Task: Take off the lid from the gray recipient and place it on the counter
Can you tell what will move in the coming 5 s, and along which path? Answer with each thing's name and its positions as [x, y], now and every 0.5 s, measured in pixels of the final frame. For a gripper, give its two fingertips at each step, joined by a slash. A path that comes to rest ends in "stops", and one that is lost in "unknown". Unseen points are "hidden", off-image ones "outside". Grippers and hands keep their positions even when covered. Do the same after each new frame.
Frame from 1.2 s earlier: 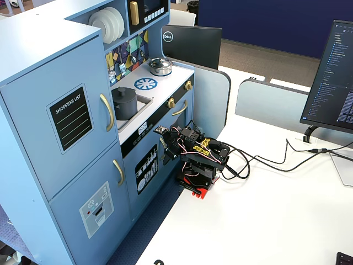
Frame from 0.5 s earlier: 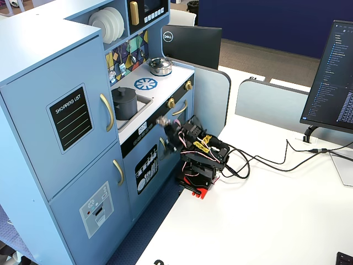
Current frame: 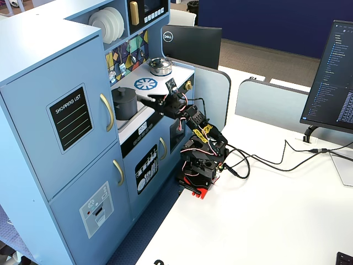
gray pot lid: [124, 94] [124, 94] [124, 94] [124, 94] [123, 94] [123, 92] [134, 81] [145, 78] [153, 80] [153, 85] [153, 86]
black robot gripper: [140, 100]/[148, 96] [130, 94]/[139, 88] [121, 95]/[131, 88] [117, 96]/[124, 90] [115, 94]/[117, 90] [115, 90]/[117, 86] [128, 77]/[131, 74] [140, 74]/[143, 71] [149, 76]/[152, 73] [148, 82]/[155, 79] [148, 89]/[158, 86]

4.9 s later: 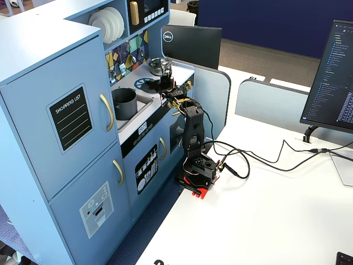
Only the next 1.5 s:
black robot gripper: [147, 83]/[158, 79] [152, 113]/[159, 110] [158, 143]/[160, 140] [162, 161]/[161, 158]

